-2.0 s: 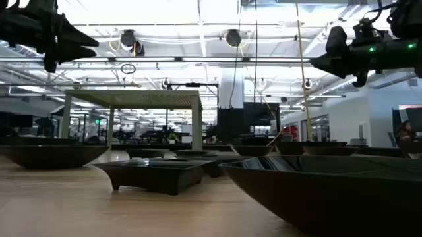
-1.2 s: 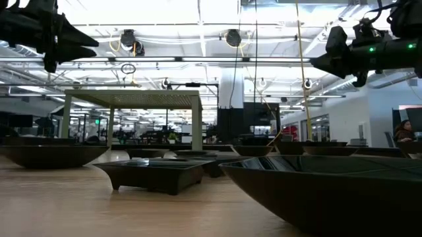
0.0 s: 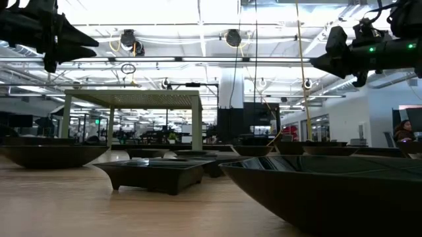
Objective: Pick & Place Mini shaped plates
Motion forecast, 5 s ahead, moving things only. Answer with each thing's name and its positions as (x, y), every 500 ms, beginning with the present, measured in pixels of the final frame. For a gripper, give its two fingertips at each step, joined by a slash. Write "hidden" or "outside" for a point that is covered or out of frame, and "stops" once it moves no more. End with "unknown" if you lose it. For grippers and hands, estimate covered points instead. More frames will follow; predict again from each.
black rectangular tray: (39, 145) (39, 145) (39, 145) (39, 145) (39, 145) (39, 145) (39, 145) (39, 145) (37, 144) (30, 141) (94, 92)
robot's left gripper: (99, 54)/(100, 45) (99, 54)/(100, 45) (99, 54)/(100, 45) (100, 49)/(101, 39) (109, 15)/(109, 4) (144, 47)/(150, 40) (89, 107)/(98, 104) (65, 127)/(75, 130) (52, 141)/(59, 148) (41, 144)/(42, 145) (115, 83)/(115, 83)

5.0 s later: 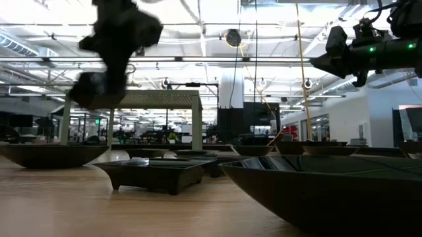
black rectangular tray: (94, 92) (146, 54) (142, 66) (127, 86) (124, 86) (122, 87) stops
robot's left gripper: (115, 83)/(115, 83) (172, 35)/(172, 35) (148, 73)/(148, 73) (133, 87)/(134, 88) (127, 88)/(128, 88) (125, 86)/(125, 87) (126, 84)/(128, 87) (132, 77)/(133, 81) (147, 74)/(149, 72) (164, 60)/(163, 54) (149, 119)/(147, 120)

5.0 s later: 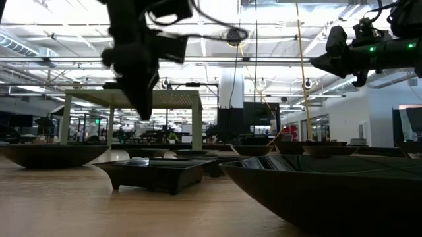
black square footed dish: (146, 155) (146, 155) (146, 155) (157, 142) (201, 35) (162, 81) (153, 91) hidden hidden hidden hidden
robot's left gripper: (149, 119)/(147, 120) (147, 149)/(144, 153) (146, 153)/(143, 157) (158, 140)/(158, 140) (203, 33)/(203, 33) (164, 81)/(164, 81) (156, 97)/(156, 97) (155, 97)/(155, 97) (157, 86)/(160, 89) (189, 38)/(195, 34) (213, 82)/(219, 76)

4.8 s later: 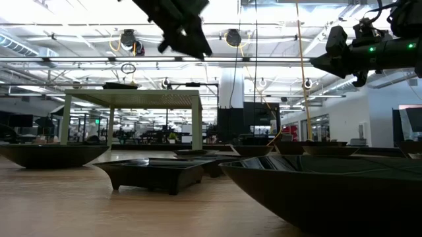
black oval bowl: (53, 156) (53, 156) (53, 156) (53, 156) (54, 156) (110, 106) (170, 58) (197, 58) (193, 83) (187, 87) (186, 89)
robot's left gripper: (206, 60)/(212, 56) (213, 104)/(219, 98) (143, 117)/(152, 107) (80, 124)/(89, 120) (69, 163)/(76, 166) (86, 133)/(87, 133) (185, 24)/(185, 24) (195, 63)/(194, 63) (189, 85)/(188, 85) (180, 90)/(180, 90) (180, 89)/(179, 90)

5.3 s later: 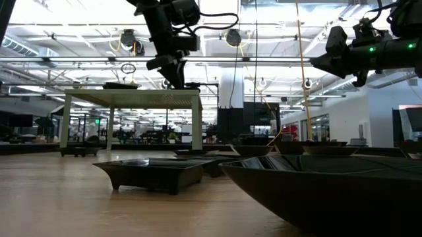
small black footed dish: (79, 151) (79, 151) (79, 151) (79, 151) (79, 151) (79, 151) (89, 139) (106, 119) (123, 98) (139, 79) (154, 60)
robot's left gripper: (183, 87)/(181, 89) (187, 44)/(188, 45) (126, 68)/(131, 67) (86, 107)/(95, 109) (67, 132)/(73, 137) (81, 141)/(76, 147) (79, 152)/(72, 159) (75, 156)/(74, 157) (123, 96)/(122, 96) (165, 38)/(165, 38) (159, 60)/(159, 60)

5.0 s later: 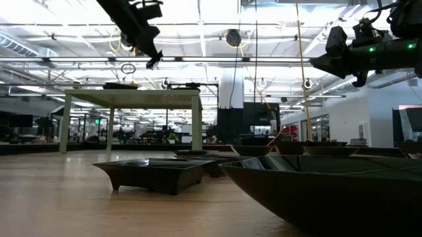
small black footed dish: (154, 60) (154, 76) (152, 85) (150, 87) (150, 87) (151, 87) (150, 89) (150, 90) hidden hidden hidden
robot's left gripper: (159, 60)/(159, 60) (162, 77)/(162, 77) (158, 84)/(158, 84) (155, 86)/(156, 86) (156, 86)/(156, 87) (156, 87)/(157, 87) (156, 87)/(157, 87) (155, 86)/(158, 87) (165, 72)/(169, 73) (193, 52)/(196, 49) (206, 86)/(208, 84)

